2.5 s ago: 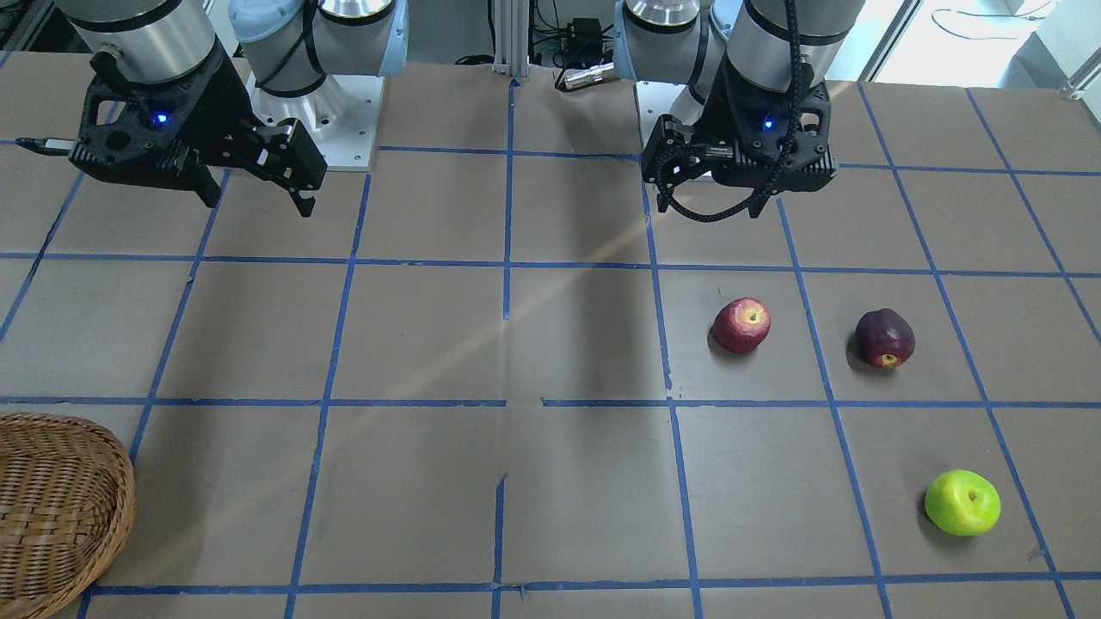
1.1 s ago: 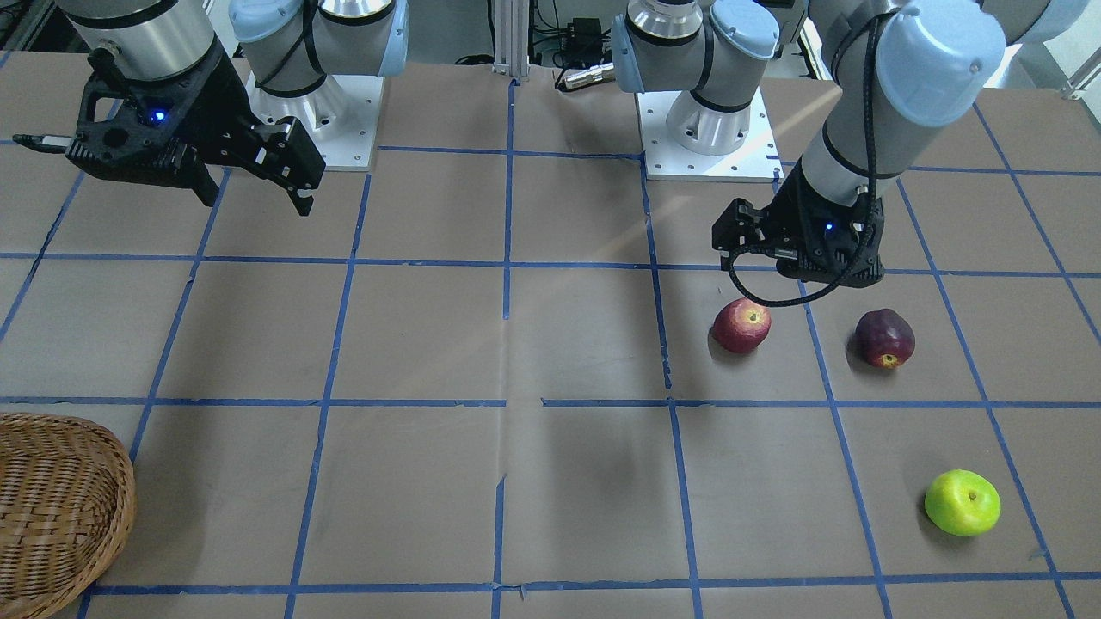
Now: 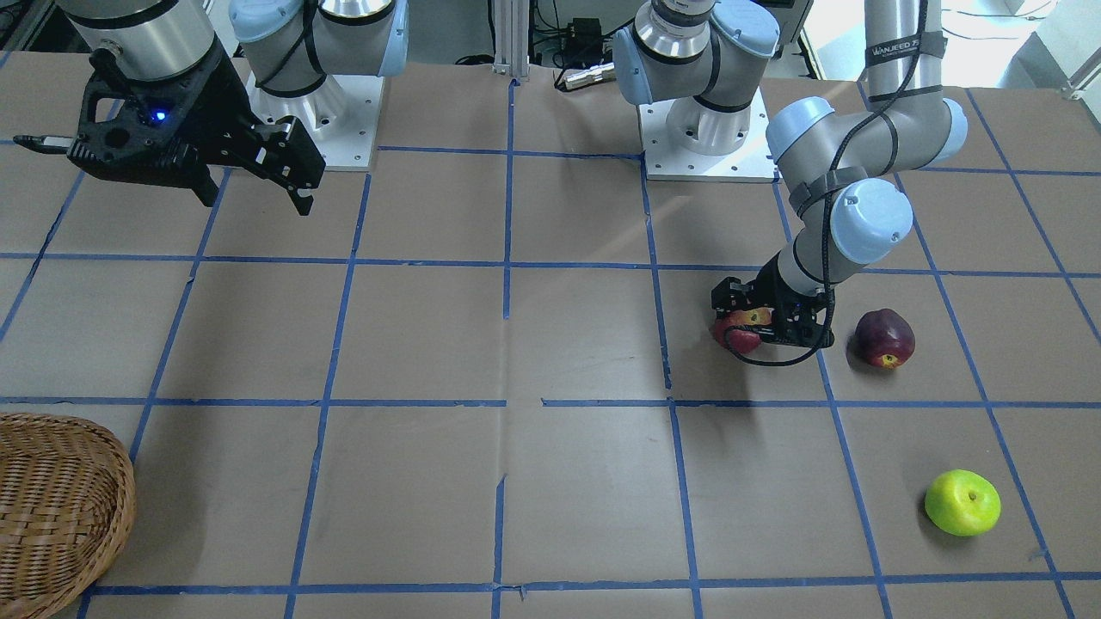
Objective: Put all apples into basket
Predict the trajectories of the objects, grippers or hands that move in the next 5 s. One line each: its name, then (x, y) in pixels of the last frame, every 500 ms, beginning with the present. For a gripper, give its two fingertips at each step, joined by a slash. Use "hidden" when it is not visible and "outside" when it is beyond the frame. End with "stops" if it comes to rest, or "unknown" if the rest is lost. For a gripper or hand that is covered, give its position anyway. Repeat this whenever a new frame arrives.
red apple: (741, 325) (739, 328) (679, 335) (587, 346) (520, 376) (507, 385) stops
robot's left gripper: (770, 318)/(718, 312) (764, 321)/(722, 318) (711, 321)/(669, 327) (607, 328)/(563, 341) (538, 355)/(494, 369) (525, 364)/(480, 378) (555, 362)/(495, 379) (665, 348)/(601, 358) (809, 339)/(743, 337) (925, 331)/(861, 321) (920, 333)/(861, 323)
robot's right gripper: (303, 207)/(216, 198) (303, 207)/(216, 198) (303, 208)/(216, 199) (304, 207)/(217, 198) (305, 209)/(218, 200) (310, 221)/(225, 212) (321, 232)/(240, 222) (367, 297)/(290, 287) (452, 349)/(381, 341) (501, 363)/(434, 357) (525, 374)/(462, 371)

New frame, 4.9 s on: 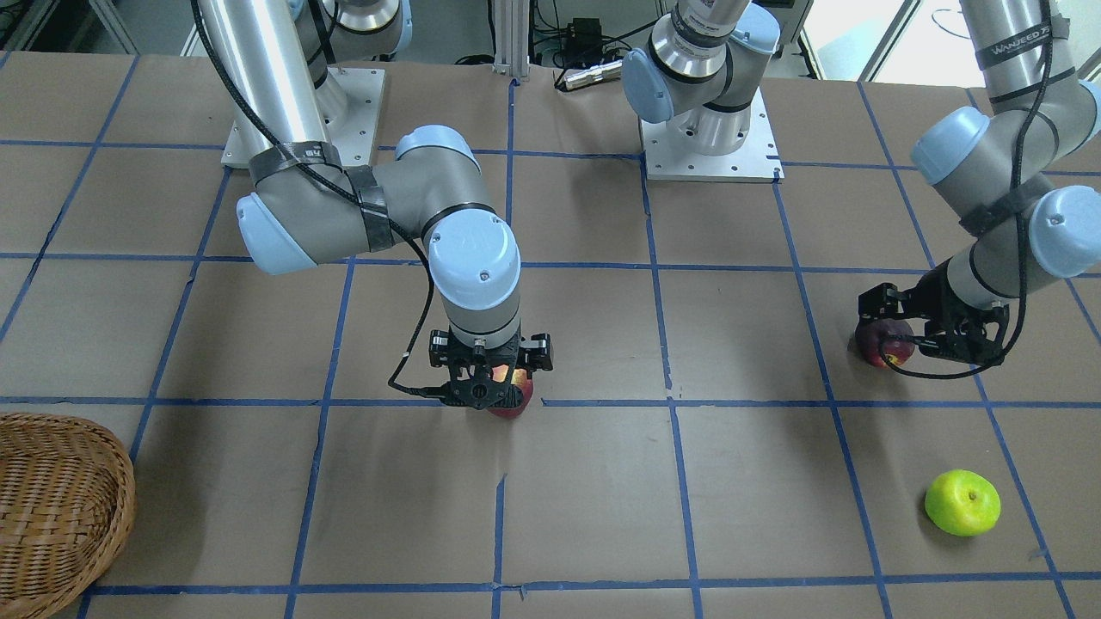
red apple: (506, 387) (504, 388) (502, 389) (501, 390) (357, 416) (173, 426) (24, 426) hidden hidden hidden hidden
dark purple apple: (884, 339) (885, 339) (887, 340) (888, 340) (846, 324) (754, 330) (639, 350) (552, 371) (529, 395) (511, 409) (506, 395)
robot's left gripper: (922, 331)/(863, 321) (914, 341)/(857, 331) (905, 353)/(849, 343) (901, 352)/(854, 344) (865, 336)/(818, 327) (768, 327)/(717, 328) (657, 352)/(604, 360) (569, 375)/(517, 380) (541, 388)/(492, 391) (547, 383)/(486, 389) (604, 370)/(542, 380)
robot's right gripper: (523, 371)/(459, 368) (530, 378)/(468, 375) (534, 377)/(474, 375) (517, 384)/(467, 382) (419, 400)/(361, 394) (203, 416)/(137, 408) (16, 412)/outside outside outside outside outside

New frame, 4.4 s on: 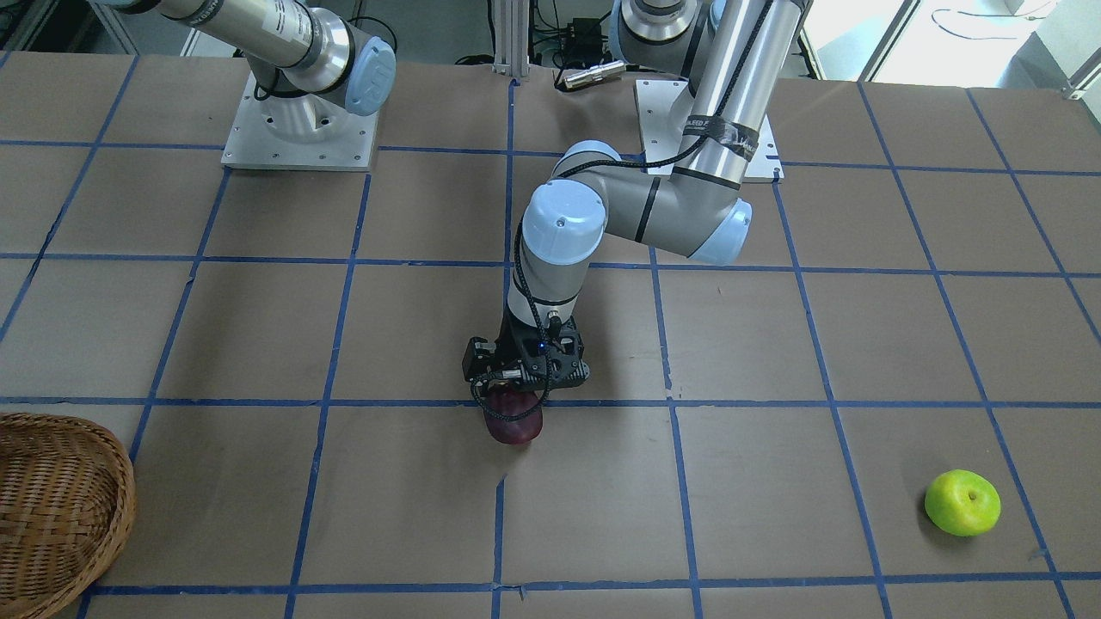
dark purple apple: (513, 413) (508, 399) (496, 390) (504, 391) (513, 392) (516, 394) (512, 398) (511, 400) (509, 402) (424, 420) (258, 441)
green apple: (962, 502) (962, 502) (962, 502) (962, 502) (962, 502) (962, 502) (963, 502) (968, 503) (973, 504) (948, 492) (891, 469)
robot's left gripper: (544, 385)/(483, 390) (580, 374)/(519, 384) (698, 360)/(636, 368) (865, 374)/(803, 383) (980, 447)/(911, 450) (1026, 505)/(953, 501) (1019, 508)/(950, 501) (1010, 507)/(943, 497) (1005, 503)/(941, 494) (997, 500)/(941, 491) (906, 461)/(851, 456)
robot's right gripper: outside outside outside (228, 381)/(136, 393) (461, 360)/(384, 372) (531, 384)/(463, 394) (533, 385)/(470, 395) (542, 390)/(480, 401) (540, 396)/(481, 404) (506, 416)/(450, 421) (265, 458)/(193, 459)

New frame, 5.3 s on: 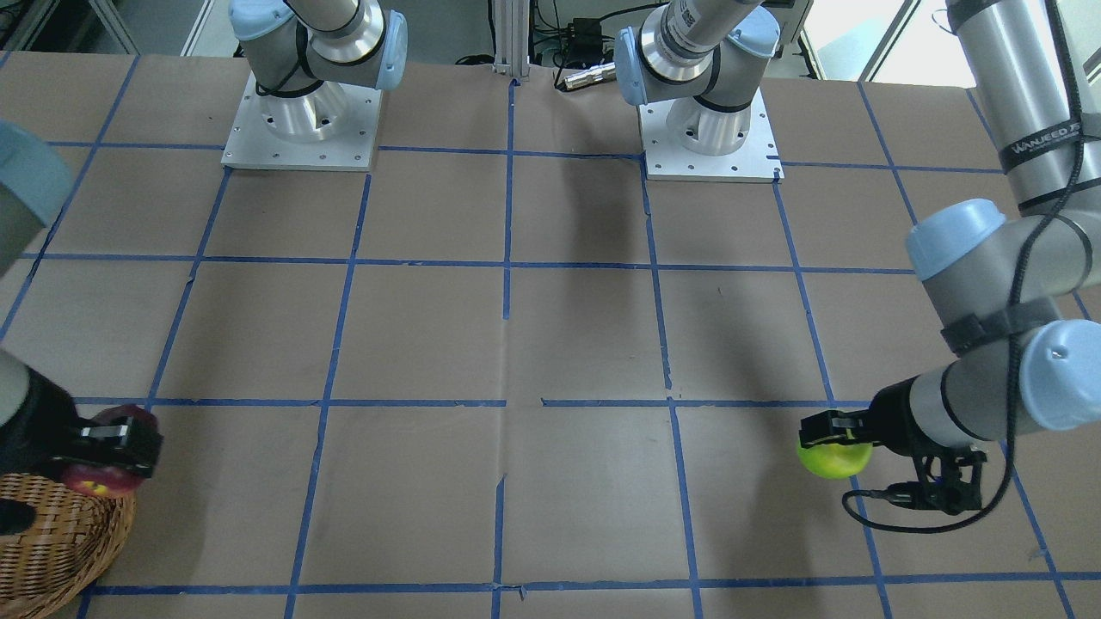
green apple: (834, 447) (715, 429) (596, 412) (509, 398) (510, 397) (511, 396) (513, 396) (514, 397) (514, 397) (511, 400) (506, 404)
robot's left gripper: (814, 433)/(760, 435) (635, 427)/(582, 444) (553, 399)/(503, 416) (539, 377)/(480, 395) (556, 330)/(490, 342) (644, 232)/(571, 237) (733, 208)/(655, 206) (766, 206)/(687, 200) stops
robot's right gripper: (93, 467)/(12, 471) outside outside outside (17, 470)/outside (238, 423)/(152, 431) (427, 406)/(349, 404) (537, 405)/(470, 398) (542, 399)/(479, 391) (536, 400)/(479, 392) (519, 410)/(465, 401)

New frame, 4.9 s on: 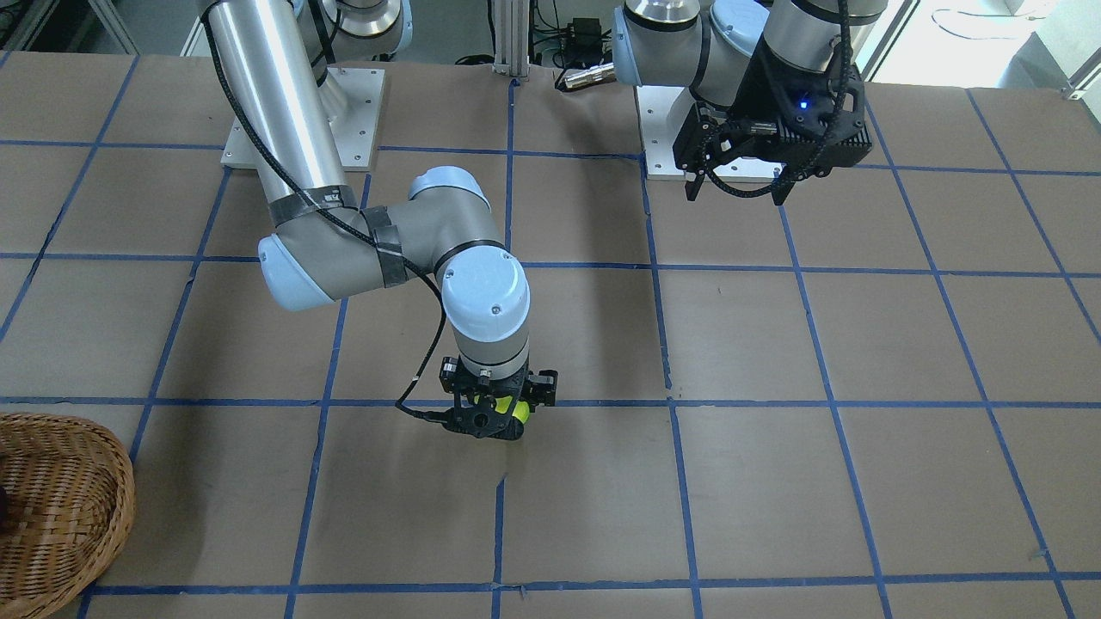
green apple: (506, 404) (331, 426) (90, 455) (45, 471) (43, 484) (42, 496) stops
robot's right gripper: (526, 405)/(472, 397) (386, 436)/(323, 421) (122, 449)/(47, 441) (53, 483)/outside (66, 494)/outside (37, 468)/outside (26, 354)/outside (117, 300)/(19, 292) (222, 204)/(127, 200) (275, 158)/(187, 157) (306, 150)/(220, 152)

